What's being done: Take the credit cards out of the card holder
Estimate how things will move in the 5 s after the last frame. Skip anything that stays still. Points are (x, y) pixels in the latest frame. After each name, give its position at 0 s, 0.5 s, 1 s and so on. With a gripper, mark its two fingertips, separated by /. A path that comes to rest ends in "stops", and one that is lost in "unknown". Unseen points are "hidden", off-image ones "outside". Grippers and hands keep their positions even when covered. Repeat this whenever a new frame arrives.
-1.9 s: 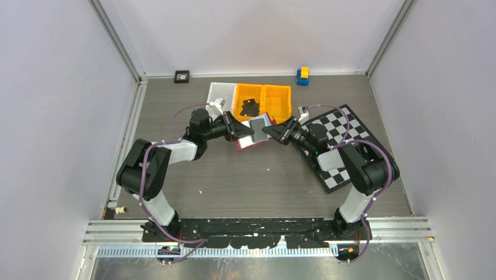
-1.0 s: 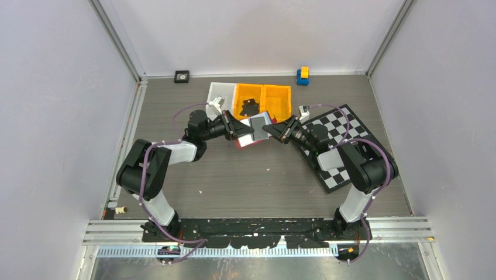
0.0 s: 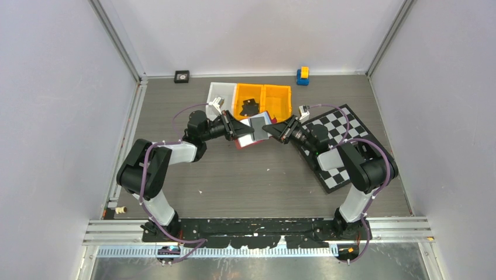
red card holder: (254, 129) (254, 129) (256, 129) (259, 131) (265, 133) (272, 140) (273, 140) (273, 140) (273, 138) (273, 138) (273, 132)
black credit card: (259, 128) (259, 128) (258, 128) (255, 130) (251, 134) (244, 111) (246, 104) (248, 102) (250, 108) stops
robot's left gripper: (254, 129)/(254, 129) (254, 130)/(254, 129) (252, 129)/(252, 129) (251, 130)/(251, 130) (245, 135)/(246, 135) (240, 114)/(240, 114) (244, 103)/(244, 103) (248, 99)/(248, 99) (244, 107)/(252, 104) (237, 130)/(256, 128) (229, 138)/(246, 135)
robot's right gripper: (264, 126)/(264, 128) (264, 127)/(264, 128) (265, 126)/(266, 129) (269, 128)/(269, 129) (275, 130)/(276, 132) (282, 137)/(283, 139) (282, 138)/(283, 139) (282, 135)/(283, 136) (282, 135)/(283, 137) (282, 135)/(283, 137) (283, 131)/(284, 132)

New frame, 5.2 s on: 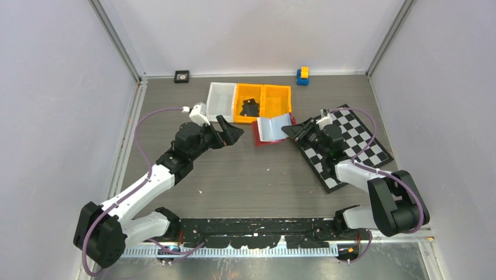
red card holder: (274, 129) (273, 132) (275, 127) (271, 129) (267, 129) (266, 132) (266, 134) (265, 131) (263, 131) (260, 135) (260, 136)
robot's left gripper: (226, 134)/(242, 130) (229, 137)/(244, 133) (242, 143)/(255, 140) (248, 141)/(260, 138) (251, 142)/(262, 138) (245, 139)/(257, 136) (248, 143)/(261, 138) (243, 144)/(257, 139) (254, 138)/(255, 138) stops
robot's right gripper: (283, 128)/(285, 129) (283, 131)/(285, 132) (285, 126)/(287, 128) (280, 126)/(280, 128) (277, 127)/(278, 128) (277, 130)/(278, 131) (273, 133)/(274, 134) (276, 129)/(277, 130) (273, 129)/(275, 130) (277, 132)/(278, 133) (271, 132)/(275, 135)

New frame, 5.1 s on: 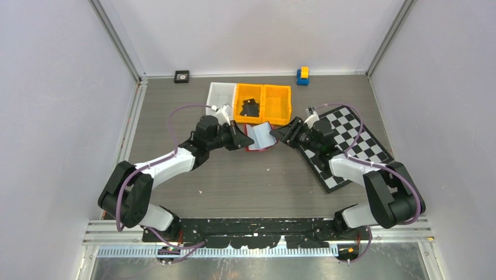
red card holder: (260, 136) (261, 134) (258, 132) (258, 135) (254, 131) (252, 129) (252, 129) (254, 131) (257, 133) (257, 137) (257, 138)
robot's right gripper: (270, 132)/(275, 136) (270, 130)/(280, 137) (265, 127)/(270, 133) (267, 127)/(268, 129) (268, 127)/(275, 133) (265, 126)/(269, 133) (261, 126)/(264, 133) (267, 124)/(269, 129) (268, 124)/(271, 129) (266, 127)/(268, 131) (266, 130)/(267, 132)

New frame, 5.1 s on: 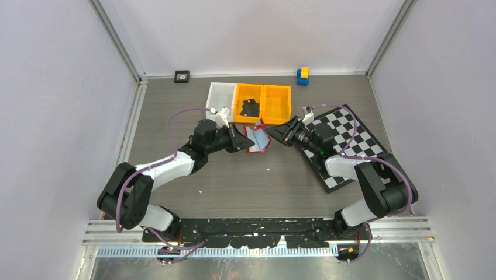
robot's right gripper: (265, 130)/(267, 132) (265, 130)/(268, 133) (266, 131)/(266, 132) (266, 131)/(266, 131) (261, 133)/(261, 134) (260, 134)/(261, 135) (259, 134)/(261, 135) (259, 135)/(262, 136) (260, 133)/(262, 134) (261, 135)/(263, 135) (258, 138)/(260, 139)

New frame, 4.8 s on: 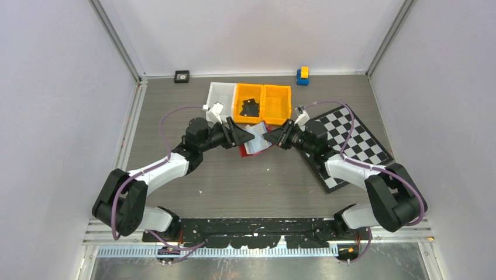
red card holder: (255, 139) (254, 146) (255, 145) (255, 145) (251, 149) (250, 150) (254, 146) (258, 140) (260, 136) (255, 136) (254, 136)
robot's right gripper: (262, 136)/(264, 137) (255, 144)/(257, 144) (256, 142)/(259, 143) (264, 141)/(266, 141) (260, 144)/(262, 144) (260, 143)/(262, 143) (266, 140)/(268, 140) (275, 133)/(277, 133) (270, 131)/(272, 132) (269, 131)/(272, 133) (266, 133)/(269, 134)

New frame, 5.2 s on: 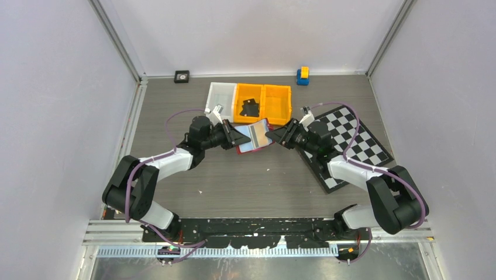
robot's right gripper: (266, 134)/(268, 135) (264, 135)/(264, 135) (262, 135)/(263, 135) (256, 136)/(256, 137) (255, 138)/(259, 139) (252, 140)/(258, 141) (251, 139)/(261, 142) (253, 139)/(263, 142) (256, 138)/(262, 139) (253, 138)/(261, 140) (253, 142)/(262, 144)

